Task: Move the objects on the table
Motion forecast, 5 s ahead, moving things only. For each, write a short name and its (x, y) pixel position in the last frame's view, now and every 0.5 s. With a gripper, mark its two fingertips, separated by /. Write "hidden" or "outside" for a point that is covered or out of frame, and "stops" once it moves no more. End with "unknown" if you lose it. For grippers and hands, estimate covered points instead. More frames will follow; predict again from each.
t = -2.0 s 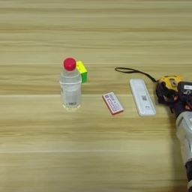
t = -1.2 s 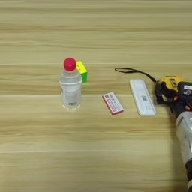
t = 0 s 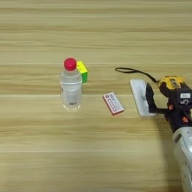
white remote control: (143, 97) (143, 97) (143, 97) (143, 97) (143, 97) (142, 97) (137, 89) (121, 81) (111, 75) (105, 71) (105, 72)
small red and white box: (113, 103) (113, 103) (113, 103) (113, 103) (113, 103) (113, 103) (113, 103) (113, 103) (111, 102) (107, 100) (106, 100)
black robot gripper: (148, 83)/(184, 82) (136, 95)/(170, 94) (131, 100)/(161, 98) (133, 101)/(159, 99) (135, 101)/(157, 99) (135, 100)/(153, 99) (131, 93)/(147, 90) (115, 86)/(130, 82) (107, 80)/(120, 74) (100, 76)/(114, 70) (99, 76)/(116, 69)

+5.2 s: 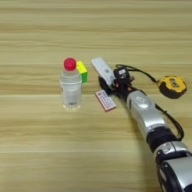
small red and white box: (106, 100) (105, 102) (104, 103) (104, 104) (103, 105) (102, 106) (100, 107) (116, 104) (132, 100) (148, 97) (148, 97)
black robot gripper: (99, 76)/(116, 69) (103, 76)/(127, 68) (99, 86)/(123, 78) (96, 96)/(120, 88) (94, 99)/(116, 91) (92, 101)/(113, 94) (89, 104)/(109, 96) (106, 100)/(124, 95) (124, 97)/(139, 93) (141, 93)/(154, 92) (139, 92)/(156, 91)

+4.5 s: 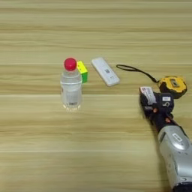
black robot gripper: (141, 93)/(154, 92) (139, 92)/(156, 91) (133, 89)/(156, 88) (124, 85)/(154, 83) (99, 100)/(127, 91) (81, 105)/(107, 88) (74, 103)/(98, 85) (67, 101)/(90, 81) (61, 98)/(83, 78) (57, 96)/(79, 75) (60, 90)/(79, 75)

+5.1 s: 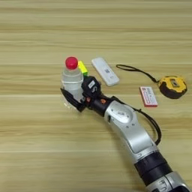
clear water bottle with red cap: (73, 84) (89, 74) (109, 75) (127, 76) (134, 81) (135, 81) (135, 81) (135, 81) (135, 81) (135, 81) (149, 72)
black robot gripper: (60, 88)/(79, 75) (78, 75)/(96, 66) (97, 74)/(118, 67) (115, 74)/(137, 69) (122, 80)/(145, 74) (119, 82)/(146, 75) (117, 84)/(147, 76) (118, 84)/(148, 75) (119, 82)/(149, 74) (120, 79)/(147, 73) (134, 68)/(159, 65)

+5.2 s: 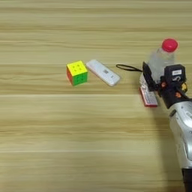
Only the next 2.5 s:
clear water bottle with red cap: (158, 66) (190, 80) hidden (190, 95) (190, 91) (190, 89)
black robot gripper: (143, 61)/(169, 59) (190, 65)/(190, 64) outside (190, 78)/(190, 77) (188, 73)/(190, 73) (185, 75)/(190, 75)

